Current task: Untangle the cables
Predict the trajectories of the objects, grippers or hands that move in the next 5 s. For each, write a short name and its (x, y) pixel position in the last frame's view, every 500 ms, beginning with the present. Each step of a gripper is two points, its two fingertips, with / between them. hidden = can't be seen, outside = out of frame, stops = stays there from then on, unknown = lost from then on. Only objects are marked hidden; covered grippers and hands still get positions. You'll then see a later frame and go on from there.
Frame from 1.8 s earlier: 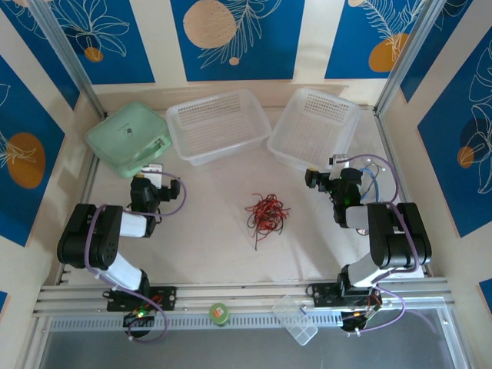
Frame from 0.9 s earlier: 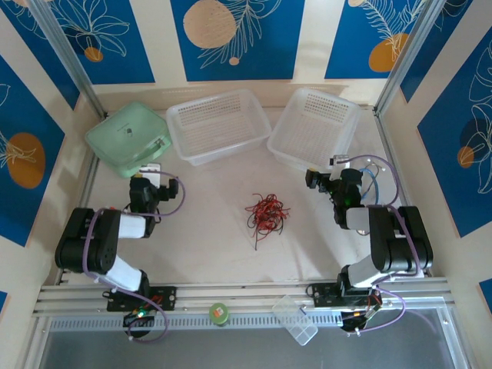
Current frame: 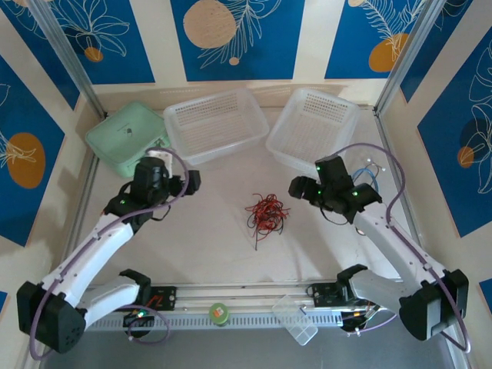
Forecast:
red cable: (268, 214) (268, 214) (268, 215) (263, 216) (258, 216) (226, 222) (222, 223) (229, 221) (236, 218) (242, 216) (246, 215)
black cable: (266, 218) (266, 218) (266, 218) (263, 218) (260, 218) (233, 224) (231, 224) (236, 222) (242, 219) (248, 215) (249, 213)
robot's left gripper: (167, 174)/(195, 174) (227, 199)/(248, 202) (249, 206)/(267, 209) (260, 207)/(261, 207) (234, 205)/(235, 205) (198, 214)/(199, 214) (191, 212)/(209, 212) (188, 207)/(207, 207) (191, 215)/(191, 215) (196, 216)/(197, 216) (214, 206)/(227, 208)
robot's right gripper: (296, 189)/(316, 196) (269, 213)/(283, 221) (275, 218)/(275, 219) (279, 218)/(280, 218) (274, 219)/(275, 219) (272, 222)/(282, 222) (241, 215)/(260, 220) (226, 225)/(239, 230) (252, 218)/(252, 218) (267, 223)/(282, 222) (251, 200)/(271, 202)

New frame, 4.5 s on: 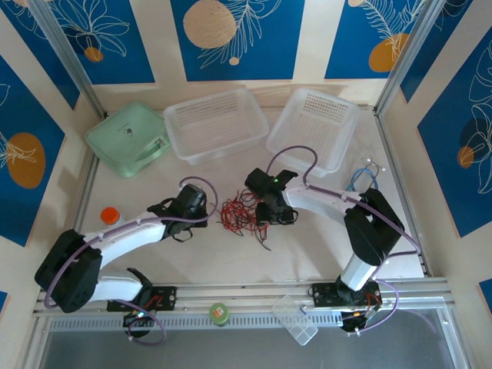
red cable: (243, 216) (246, 215) (244, 216) (243, 217) (241, 219) (239, 220) (228, 218) stops
black cable: (248, 215) (249, 213) (248, 212) (248, 213) (247, 214) (246, 215) (240, 211) (238, 209) (238, 209) (240, 211) (243, 212)
robot's left gripper: (198, 214)/(201, 214) (214, 207)/(229, 208) (223, 209)/(223, 209) (202, 210)/(204, 210) (199, 203)/(213, 203) (206, 212)/(215, 212) (189, 210)/(189, 210) (185, 209)/(201, 207) (185, 210)/(200, 208) (191, 213)/(192, 213) (187, 210)/(189, 210)
robot's right gripper: (266, 222)/(284, 221) (249, 199)/(268, 202) (261, 218)/(265, 219) (277, 210)/(278, 211) (255, 202)/(276, 202) (244, 213)/(257, 211) (268, 209)/(268, 209) (256, 207)/(272, 206) (222, 211)/(241, 207) (239, 216)/(242, 215) (254, 212)/(254, 212)

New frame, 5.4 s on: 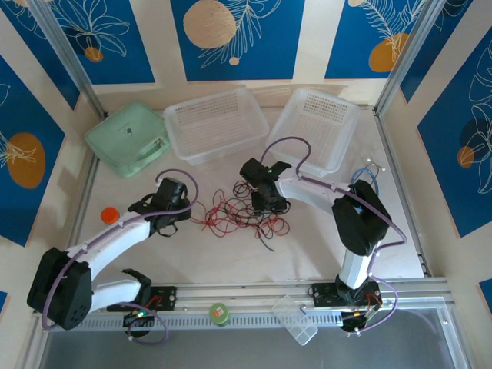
red cable: (235, 218) (241, 218) (244, 218) (247, 215) (243, 215) (239, 216) (235, 217) (234, 214) (235, 211) (236, 208) (239, 208)
black cable: (251, 211) (250, 211) (251, 211) (256, 211) (251, 211) (247, 211) (242, 211) (249, 208) (257, 205) stops
robot's left gripper: (174, 209)/(184, 207) (179, 209)/(195, 206) (199, 219)/(218, 219) (191, 215)/(208, 213) (167, 214)/(186, 212) (171, 202)/(192, 199) (184, 222)/(203, 219) (187, 220)/(194, 219) (173, 212)/(184, 210) (171, 199)/(190, 198) (228, 205)/(246, 209)
robot's right gripper: (263, 211)/(274, 210) (230, 199)/(248, 199) (237, 206)/(249, 206) (262, 204)/(265, 204) (274, 204)/(280, 204) (255, 192)/(273, 191) (237, 219)/(253, 216) (267, 221)/(267, 221) (282, 212)/(282, 212) (272, 214)/(284, 211) (276, 208)/(292, 212)

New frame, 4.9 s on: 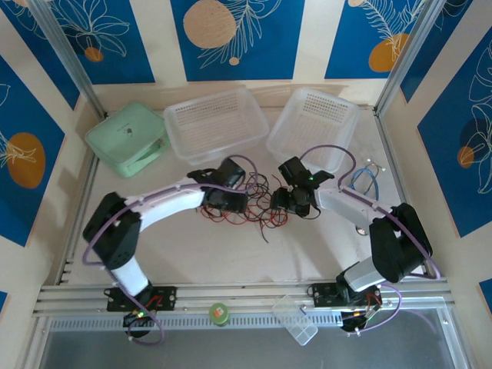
red cable: (239, 208) (241, 208) (243, 208) (237, 206) (234, 204) (230, 204) (230, 203) (232, 203) stops
black cable: (258, 203) (256, 201) (254, 200) (252, 202) (247, 200) stops
robot's left gripper: (223, 203)/(241, 206) (231, 214)/(247, 216) (208, 210)/(222, 211) (187, 209)/(202, 210) (199, 198)/(219, 202) (226, 204)/(244, 208) (233, 203)/(251, 207) (238, 202)/(253, 208) (239, 197)/(254, 204) (237, 195)/(252, 200) (240, 197)/(253, 201)
robot's right gripper: (276, 207)/(292, 210) (276, 217)/(288, 222) (283, 221)/(291, 225) (286, 224)/(286, 224) (262, 212)/(262, 212) (254, 209)/(254, 209) stops

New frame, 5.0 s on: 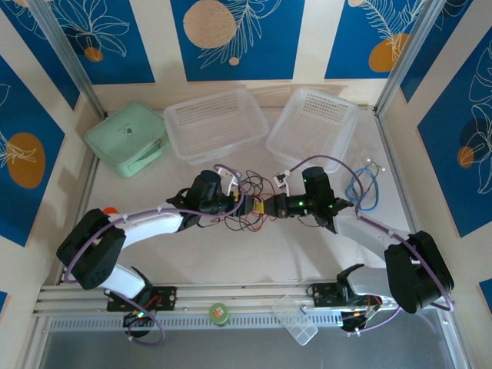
red cable: (234, 204) (237, 204) (238, 205) (244, 205) (244, 205) (244, 205) (241, 204) (237, 201) (227, 200) (219, 201) (218, 200)
black cable: (246, 199) (248, 199) (249, 201) (256, 203) (258, 203) (258, 203) (257, 203) (253, 200) (242, 197) (233, 196) (232, 196)
robot's left gripper: (241, 197)/(253, 201) (214, 190)/(228, 193) (201, 192)/(214, 192) (194, 194)/(207, 194) (187, 192)/(204, 192) (236, 184)/(253, 194) (256, 199)/(270, 211) (256, 202)/(262, 207) (222, 199)/(226, 200) (214, 198)/(221, 200) (216, 183)/(228, 187)
robot's right gripper: (258, 208)/(258, 208) (262, 211)/(262, 211) (264, 217)/(264, 217) (291, 220)/(291, 220) (294, 212)/(311, 212) (285, 228)/(301, 235) (288, 230)/(296, 234) (294, 226)/(294, 226) (283, 210)/(284, 210) (285, 210)/(301, 207) (275, 219)/(290, 226)

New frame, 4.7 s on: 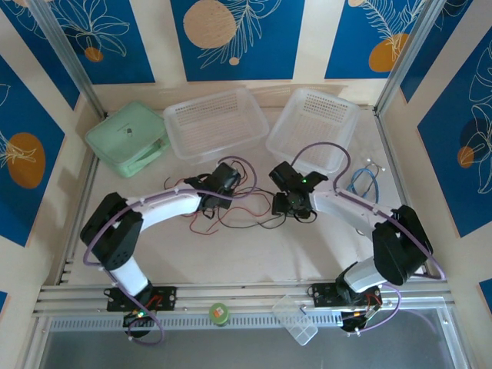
robot's right gripper: (281, 210)/(298, 211) (270, 222)/(283, 232) (275, 230)/(280, 234) (288, 228)/(288, 228) (284, 195)/(295, 195) (282, 199)/(291, 198) (281, 203)/(289, 203) (285, 205)/(286, 205) (285, 202)/(285, 202) (285, 214)/(295, 215) (288, 213)/(296, 214)

